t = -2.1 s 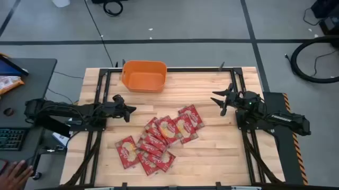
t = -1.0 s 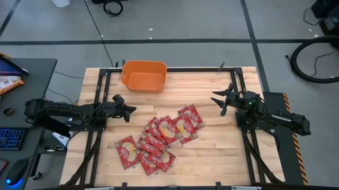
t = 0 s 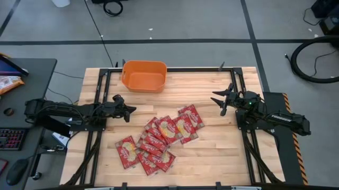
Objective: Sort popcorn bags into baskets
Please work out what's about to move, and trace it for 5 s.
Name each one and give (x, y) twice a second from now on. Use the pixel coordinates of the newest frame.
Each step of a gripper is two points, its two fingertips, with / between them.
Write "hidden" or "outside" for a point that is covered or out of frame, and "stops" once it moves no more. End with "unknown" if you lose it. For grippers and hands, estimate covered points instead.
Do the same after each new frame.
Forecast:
red popcorn bag: (157, 131) (157, 131) (157, 131) (157, 131) (157, 131) (157, 131) (157, 131) (157, 131) (157, 131) (158, 133) (154, 125)
robot's left gripper: (136, 108)/(137, 108) (137, 108)/(137, 108) (137, 111)/(137, 111) (142, 105)/(142, 108) (149, 119)/(150, 122) (156, 126)/(157, 131) (153, 128)/(152, 134) (154, 127)/(152, 136) (153, 128)/(152, 135) (152, 131)/(152, 132) (144, 132)/(144, 133)
robot's right gripper: (211, 97)/(212, 92) (211, 97)/(212, 92) (211, 97)/(212, 92) (211, 97)/(212, 92) (216, 88)/(216, 86) (219, 86)/(217, 86) (223, 86)/(219, 85) stops

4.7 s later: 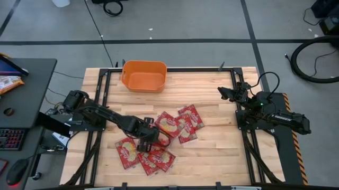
red popcorn bag: (158, 134) (150, 118) (148, 90) (146, 79) stops
red popcorn bag: (157, 138) (157, 138) (157, 138) (157, 138) (157, 138) (157, 138) (157, 138) (157, 138) (157, 137) (155, 133) (152, 108)
robot's left gripper: (152, 138)/(151, 139) (139, 118)/(139, 119) (137, 87)/(137, 88) (140, 78)/(141, 79) (140, 79)/(140, 83) (152, 95)/(152, 100) (155, 124)/(155, 129) (155, 137)/(153, 146) (154, 138)/(153, 142) (152, 141)/(152, 142) (147, 107)/(146, 108)

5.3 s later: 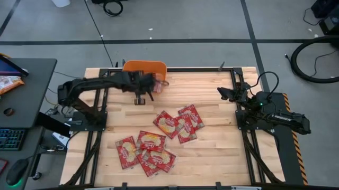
red popcorn bag: (150, 83) (142, 79) stops
red popcorn bag: (168, 125) (168, 125) (168, 125) (168, 125) (168, 125) (168, 125) (164, 118) (155, 101) (146, 84) (146, 79) (145, 78)
robot's left gripper: (144, 88)/(144, 89) (140, 77)/(141, 78) (144, 79)/(145, 85) (154, 108)/(152, 114) (164, 123)/(161, 129) (163, 124)/(160, 130) (160, 126)/(160, 127) (150, 111)/(150, 112) (138, 84)/(138, 84) (139, 77)/(139, 78) (142, 79)/(142, 82)

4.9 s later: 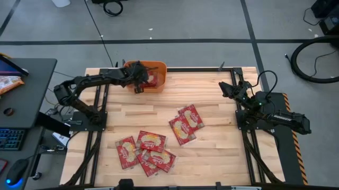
red popcorn bag: (151, 141) (151, 141) (151, 141) (151, 141) (151, 141) (151, 140) (147, 123) (146, 104) (145, 85) (145, 75) (147, 75)
robot's left gripper: (142, 76)/(142, 78) (145, 86)/(146, 91) (150, 124)/(149, 129) (149, 147)/(148, 156) (149, 144)/(149, 151) (147, 145)/(147, 148) (143, 129)/(143, 129) (141, 92)/(141, 92) (141, 77)/(141, 77) (145, 74)/(145, 77) (157, 89)/(157, 95)

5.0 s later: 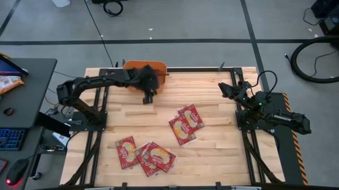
red popcorn bag: (182, 130) (182, 130) (182, 130) (182, 130) (182, 130) (182, 130) (182, 130) (180, 130) (178, 129) (167, 131) (156, 101)
robot's left gripper: (157, 89)/(157, 95) (152, 124)/(152, 129) (146, 135)/(146, 141) (148, 131)/(148, 137) (148, 127)/(149, 133) (145, 126)/(145, 131) (145, 125)/(145, 131) (145, 125)/(145, 131) (146, 125)/(147, 131) (146, 115)/(147, 120) (144, 113)/(145, 119)
robot's right gripper: (221, 83)/(218, 83) (218, 87)/(216, 88) (208, 96)/(208, 96) (202, 112)/(203, 111) (197, 127)/(199, 125) (196, 138)/(199, 137) (193, 137)/(196, 136) (187, 137)/(190, 137) (186, 134)/(186, 134) (177, 135)/(177, 135) (168, 107)/(168, 107)

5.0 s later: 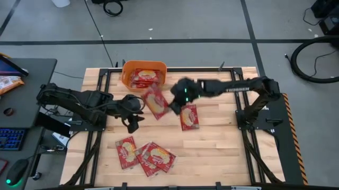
red popcorn bag: (156, 101) (157, 96) (158, 92) (160, 92) (161, 97) (162, 99) (150, 92) (148, 82) (146, 74) (146, 74) (147, 77)
robot's left gripper: (144, 113)/(145, 119) (145, 117)/(146, 122) (144, 94)/(145, 100) (150, 90)/(149, 98) (158, 93)/(157, 97) (158, 96)/(158, 97) (146, 90)/(146, 91) (144, 83)/(144, 84) (142, 70)/(142, 71) (143, 71)/(143, 73) (144, 76)/(146, 81)
robot's right gripper: (168, 107)/(168, 107) (171, 83)/(171, 83) (172, 91)/(172, 91) (173, 94)/(173, 94) (173, 97)/(173, 97) (173, 94)/(173, 94) (172, 81)/(173, 81) (173, 86)/(174, 85) (175, 83)/(176, 81) (174, 80)/(176, 79) (174, 84)/(176, 82)

